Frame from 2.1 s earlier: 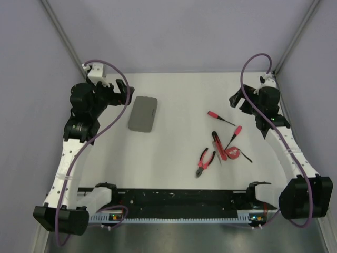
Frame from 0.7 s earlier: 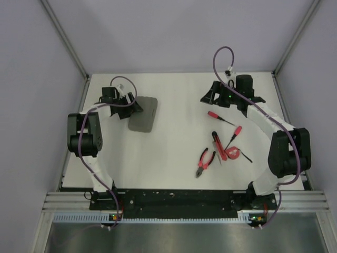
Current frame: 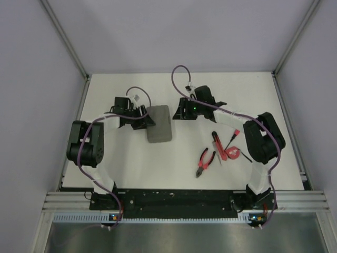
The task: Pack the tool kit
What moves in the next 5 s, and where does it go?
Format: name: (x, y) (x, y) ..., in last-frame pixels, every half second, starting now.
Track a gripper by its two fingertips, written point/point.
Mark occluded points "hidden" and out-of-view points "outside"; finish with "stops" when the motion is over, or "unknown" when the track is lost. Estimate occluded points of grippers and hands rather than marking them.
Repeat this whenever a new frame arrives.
grey plastic tool case: (159, 124) (161, 125) (160, 125) (160, 124) (160, 124) (161, 124) (164, 124) (167, 123) stops
robot's left gripper: (148, 127)/(155, 124) (149, 130)/(156, 126) (149, 129)/(155, 126) (149, 129)/(154, 125) (149, 129)/(154, 126) (150, 129)/(155, 126) (154, 130)/(158, 126) (156, 129)/(159, 126) (154, 128)/(158, 125) (155, 123)/(158, 122) (155, 123)/(158, 122)
robot's right gripper: (173, 118)/(180, 118) (172, 121)/(175, 121) (171, 122)/(173, 122) (170, 120)/(172, 121) (169, 118)/(170, 117) (171, 116)/(171, 116) (176, 115)/(176, 115) (189, 112)/(189, 112) (185, 110)/(188, 109) (176, 118)/(179, 117) (178, 115)/(182, 115)

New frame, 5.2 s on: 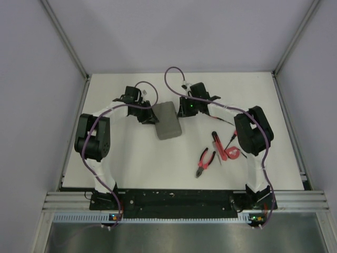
grey plastic tool case: (167, 121) (167, 121) (167, 121) (167, 121) (167, 121) (167, 120) (167, 120) (167, 120) (170, 119) (173, 121) (178, 120)
robot's left gripper: (155, 123)/(158, 122) (155, 123)/(158, 122) (155, 123)/(158, 122) (155, 123)/(158, 122) (155, 123)/(158, 122) (155, 123)/(158, 122) (155, 123)/(158, 122) (155, 123)/(158, 122) (152, 125)/(158, 122) (159, 112)/(166, 107) (168, 110)/(176, 105)
robot's right gripper: (178, 116)/(182, 115) (184, 113)/(188, 113) (179, 112)/(184, 112) (177, 114)/(182, 113) (179, 115)/(181, 115) (178, 115)/(180, 114) (180, 114)/(182, 114) (177, 116)/(179, 116) (179, 116)/(179, 116) (185, 111)/(185, 111) (185, 111)/(186, 111)

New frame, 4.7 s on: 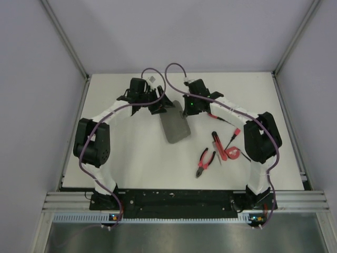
grey plastic tool case: (175, 122) (180, 119) (182, 119) (181, 119) (179, 118) (169, 125) stops
red-handled pliers: (204, 162) (204, 162) (204, 162) (204, 162) (204, 162) (204, 162) (204, 162) (204, 162) (204, 162) (202, 159) (188, 135)
robot's left gripper: (167, 110)/(174, 106) (167, 111)/(176, 106) (170, 108)/(178, 103) (165, 115)/(173, 111) (153, 120)/(161, 116) (144, 126)/(153, 122) (131, 120)/(146, 114) (131, 110)/(146, 105) (134, 113)/(149, 109) (134, 112)/(148, 109) (130, 113)/(145, 110)
robot's right gripper: (185, 113)/(185, 113) (185, 110)/(185, 110) (184, 108)/(185, 108) (187, 107)/(187, 107) (198, 107)/(198, 107) (193, 117)/(195, 118) (195, 109)/(204, 110) (211, 139)/(220, 139) (210, 158)/(217, 160) (211, 156)/(212, 157) (195, 130)/(196, 130)

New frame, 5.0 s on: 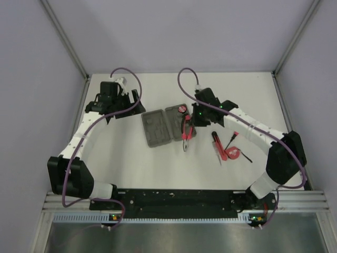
red-handled pliers: (187, 133) (159, 124) (150, 126) (151, 126) (152, 123) (153, 122) (153, 123) (153, 123) (154, 123) (156, 126) (156, 131)
robot's left gripper: (130, 114)/(145, 110) (124, 121)/(137, 114) (133, 127)/(143, 118) (135, 127)/(144, 119) (136, 127)/(145, 119) (136, 127)/(145, 119) (138, 125)/(146, 117) (143, 120)/(150, 114) (146, 118)/(149, 115) (148, 122)/(151, 119) (148, 128)/(150, 126)
robot's right gripper: (192, 125)/(192, 125) (159, 115)/(159, 115) (152, 117)/(152, 117) (153, 117)/(153, 117) (154, 115)/(154, 115) (156, 113)/(156, 113) (155, 114)/(159, 113) (156, 115)/(159, 114) (156, 115)/(159, 115) (159, 119)/(160, 118) (159, 123)/(161, 123)

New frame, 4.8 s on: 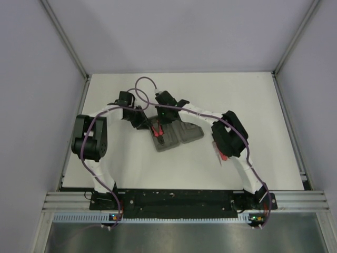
red utility knife: (220, 146) (220, 146) (220, 146) (220, 146) (220, 146) (216, 139) (212, 129) (196, 119) (179, 124) (176, 126) (175, 126)
clear tester screwdriver: (217, 153) (217, 153) (217, 153) (217, 153) (217, 153) (211, 154) (204, 154) (199, 155) stops
robot's left gripper: (149, 128)/(152, 125) (145, 125)/(148, 123) (143, 123)/(149, 119) (139, 121)/(150, 114) (134, 119)/(148, 112) (136, 120)/(148, 112) stops
robot's right gripper: (160, 123)/(161, 123) (159, 121)/(161, 121) (164, 119)/(168, 118) (204, 123)/(212, 124) (213, 136)/(221, 137) (216, 138)/(220, 138) (217, 132)/(220, 132) (192, 107)/(195, 107) (172, 118)/(175, 118) stops

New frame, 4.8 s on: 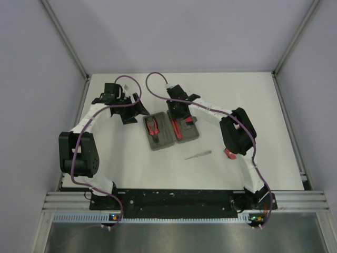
red-handled pliers: (153, 130) (153, 130) (153, 130) (153, 130) (153, 130) (153, 130) (152, 129) (152, 128) (152, 124) (152, 123) (155, 124)
robot's left gripper: (137, 121)/(149, 114) (138, 121)/(149, 114) (143, 117)/(152, 111) (166, 111)/(170, 109) (171, 114)/(173, 113) (171, 116)/(172, 115) (171, 115)/(172, 115) (171, 116)/(173, 116) (173, 117)/(175, 116) (176, 119)/(177, 119) (177, 117)/(179, 116)
robot's right gripper: (171, 118)/(174, 118) (170, 119)/(175, 118) (170, 117)/(176, 116) (175, 121)/(176, 121) (175, 124)/(176, 124) (175, 124)/(175, 124) (175, 123)/(175, 123) (175, 124)/(175, 124) (176, 125)/(176, 125) (176, 126)/(177, 126) (183, 127)/(186, 127)

